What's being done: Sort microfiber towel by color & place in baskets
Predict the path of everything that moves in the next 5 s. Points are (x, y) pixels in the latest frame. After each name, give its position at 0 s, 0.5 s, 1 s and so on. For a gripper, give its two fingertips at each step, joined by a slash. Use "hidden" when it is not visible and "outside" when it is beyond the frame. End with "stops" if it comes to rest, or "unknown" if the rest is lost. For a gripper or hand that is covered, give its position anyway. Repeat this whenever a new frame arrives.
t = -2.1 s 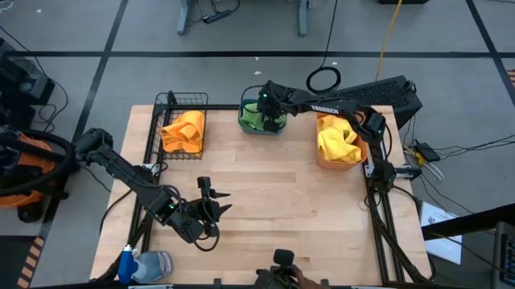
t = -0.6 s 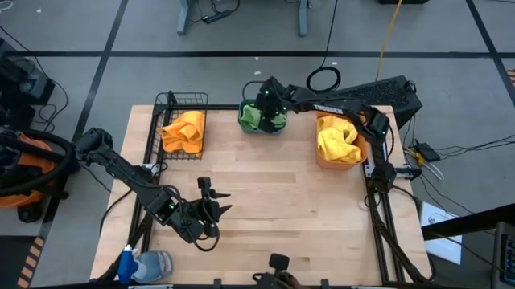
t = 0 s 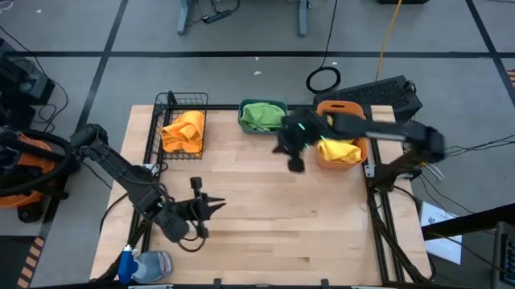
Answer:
robot's left gripper: (226, 198)/(227, 202) (220, 197)/(220, 197) (216, 193)/(216, 194) (210, 190)/(210, 190) (202, 196)/(202, 196) (199, 196)/(199, 196) (195, 191)/(195, 191) (197, 183)/(197, 183) stops
robot's right gripper: (272, 149)/(272, 149) (294, 183)/(294, 183) (301, 195)/(301, 195) (308, 195)/(308, 195) (308, 195)/(308, 195) (309, 195)/(309, 195) (316, 194)/(316, 194) (327, 192)/(327, 192) stops

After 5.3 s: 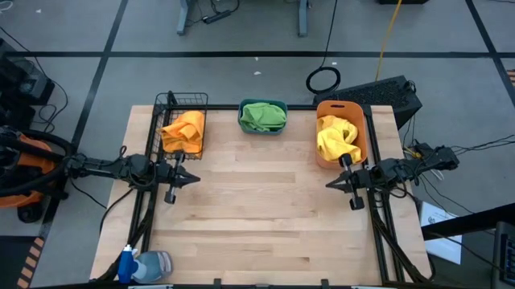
robot's right gripper: (326, 186)/(326, 186) (324, 180)/(324, 180) stops

